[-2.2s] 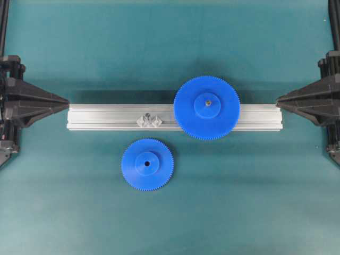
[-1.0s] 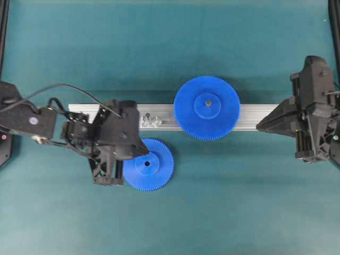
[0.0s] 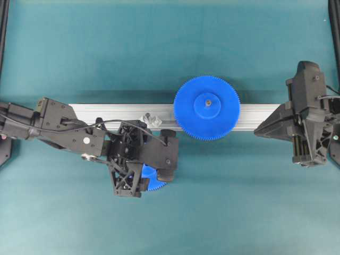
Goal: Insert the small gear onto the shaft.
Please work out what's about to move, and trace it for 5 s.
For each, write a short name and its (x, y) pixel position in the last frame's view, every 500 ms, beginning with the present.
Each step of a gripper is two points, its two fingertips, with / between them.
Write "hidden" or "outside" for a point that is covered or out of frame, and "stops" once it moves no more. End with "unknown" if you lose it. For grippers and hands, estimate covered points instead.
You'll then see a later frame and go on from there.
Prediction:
small blue gear: (147, 165) (147, 165) (147, 165) (143, 163) (143, 143) (145, 122) (148, 119) (150, 116) stops
robot's left gripper: (155, 151)/(151, 186) (154, 149)/(150, 183) (153, 150)/(150, 183) (149, 152)/(146, 179) (151, 143)/(148, 172) (151, 104)/(148, 134) (156, 103)/(153, 131) (156, 99)/(153, 127) (152, 98)/(149, 126) (148, 99)/(147, 127) (148, 105)/(147, 137)
robot's right gripper: (256, 134)/(255, 131) (255, 134)/(255, 131) (255, 134)/(255, 131) (257, 133)/(257, 130) (269, 131)/(269, 128) (273, 132)/(272, 130) (272, 133)/(272, 130) (273, 132)/(273, 130) (273, 132)/(273, 130) (275, 132)/(275, 129) (282, 133)/(281, 130)

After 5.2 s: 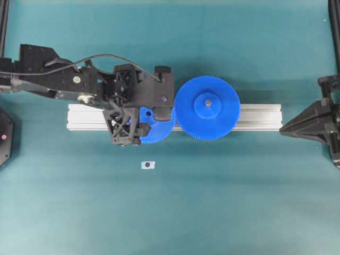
robot's left gripper: (144, 102)/(143, 134) (142, 100)/(142, 131) (143, 96)/(143, 126) (116, 92)/(117, 126) (96, 104)/(96, 139) (86, 103)/(85, 139) (86, 104)/(84, 140) stops
robot's right gripper: (282, 133)/(282, 130) (282, 133)/(282, 131) (282, 133)/(282, 131) (282, 133)/(282, 130) (288, 132)/(288, 130) (290, 132)/(290, 129) (293, 128)/(292, 126) (292, 125)/(292, 123) (291, 111)/(291, 108) (291, 110)/(291, 108) (294, 106)/(294, 103)

